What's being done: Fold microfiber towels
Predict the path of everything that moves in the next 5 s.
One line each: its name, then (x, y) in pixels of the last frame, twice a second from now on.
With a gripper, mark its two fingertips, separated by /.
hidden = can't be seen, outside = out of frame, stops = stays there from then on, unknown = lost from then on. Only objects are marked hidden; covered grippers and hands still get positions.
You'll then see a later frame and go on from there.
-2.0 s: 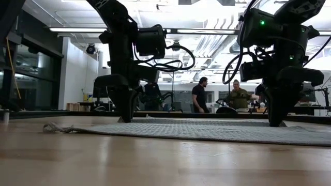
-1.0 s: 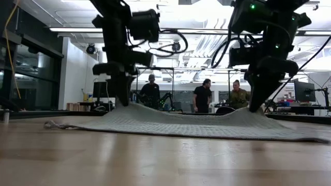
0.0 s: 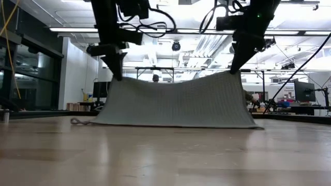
gray waffle-weave towel: (177, 103) (172, 91) (171, 90) (175, 82) (178, 70) (180, 55) (177, 61) (178, 88) (184, 112) (179, 115) (174, 119)
robot's left gripper: (120, 78)/(120, 78) (120, 58)/(120, 58) (116, 54)/(116, 54) (101, 40)/(101, 40) outside outside outside (56, 28)/(56, 28) (88, 84)/(88, 84) (107, 86)/(107, 86) (104, 102)/(104, 102)
robot's right gripper: (233, 72)/(233, 72) (231, 64)/(231, 64) (227, 48)/(227, 48) (252, 34)/(252, 34) (273, 5)/(273, 5) outside outside outside (279, 67)/(279, 67) (261, 94)/(261, 94) (248, 97)/(248, 97)

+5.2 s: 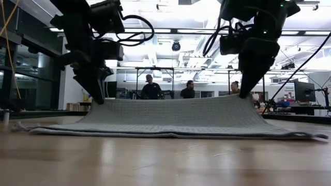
gray waffle-weave towel: (172, 120) (171, 126) stops
robot's left gripper: (103, 104)/(102, 104) (107, 103)/(105, 103) (108, 103)/(106, 103) (100, 102)/(98, 101) (79, 101)/(75, 100) (71, 100)/(66, 99) (74, 102)/(70, 102) (75, 103)/(72, 104) (69, 109)/(66, 111) (68, 111)/(64, 113) (63, 113)/(59, 115)
robot's right gripper: (242, 97)/(242, 97) (237, 97)/(237, 97) (237, 97)/(237, 97) (248, 95)/(248, 96) (261, 86)/(260, 88) (273, 117)/(272, 118) (260, 115)/(260, 115) (269, 113)/(270, 114) (271, 103)/(275, 104) (275, 98)/(282, 101) (289, 119)/(298, 124)

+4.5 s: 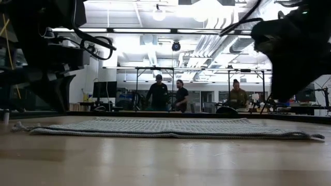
robot's right gripper: (275, 98)/(282, 101) (289, 119)/(298, 124) (284, 122)/(291, 130) (282, 124)/(289, 132) (270, 120)/(277, 128) (263, 107)/(268, 115) (279, 120)/(286, 127) (281, 120)/(288, 127) (275, 122)/(284, 132) (278, 123)/(287, 133) (283, 127)/(292, 137)

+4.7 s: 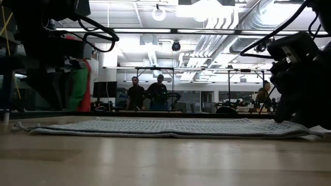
robot's left gripper: (65, 109)/(61, 110) (73, 104)/(70, 105) (77, 95)/(73, 97) (77, 95)/(73, 97) (76, 95)/(73, 97) (81, 93)/(78, 94) (82, 92)/(77, 93) (83, 91)/(79, 92) (92, 104)/(87, 105) (102, 129)/(97, 131) (101, 127)/(97, 128)
robot's right gripper: (284, 125)/(293, 135) (275, 125)/(282, 134) (266, 124)/(273, 132) (269, 127)/(269, 128) (255, 115)/(255, 115) (258, 119)/(258, 119) (257, 121)/(258, 121) (252, 107)/(252, 107) (244, 110)/(244, 110) (237, 109)/(237, 109) (234, 111)/(234, 111)

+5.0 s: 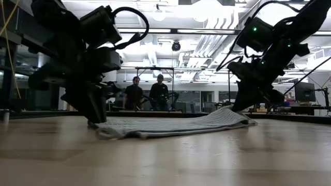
gray waffle-weave towel: (175, 125) (176, 125) (177, 124) (179, 124) (179, 123) (180, 123) (181, 124) stops
robot's left gripper: (101, 127)/(97, 128) (116, 120)/(111, 120) (129, 116)/(125, 116) (121, 109)/(120, 109) (124, 104)/(122, 105) (122, 104)/(120, 105) (126, 102)/(124, 103) (125, 102)/(123, 103) (123, 103)/(122, 103) stops
robot's right gripper: (234, 111)/(234, 111) (228, 107)/(229, 107) (226, 105)/(226, 105) (218, 92)/(218, 92) (219, 88)/(219, 88) (221, 95)/(222, 95) (229, 100)/(229, 100) (242, 108)/(242, 108) (240, 108)/(241, 109) (242, 109)/(247, 111) (222, 103)/(225, 108)

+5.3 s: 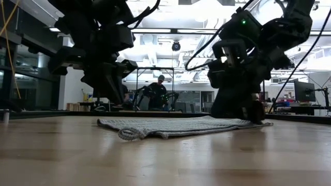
gray waffle-weave towel: (182, 126) (184, 126) (186, 126) (187, 126) (187, 126) (195, 127) (224, 130) (245, 130) (257, 129) stops
robot's left gripper: (122, 104)/(120, 104) (122, 104)/(120, 104) (122, 104)/(120, 104) (119, 106)/(117, 106) (115, 108)/(113, 108) (112, 109)/(110, 109) (113, 109)/(111, 109) (113, 109)/(111, 109) (122, 104)/(120, 105) (139, 97)/(138, 98) (131, 102)/(129, 102)
robot's right gripper: (212, 112)/(213, 112) (217, 123)/(217, 123) (227, 124)/(227, 124) (228, 118)/(228, 118) (218, 117)/(218, 117) (227, 133)/(227, 133) (277, 139)/(277, 139) (288, 126)/(288, 126) (267, 115)/(267, 115) (233, 109)/(233, 109) (207, 112)/(207, 112)

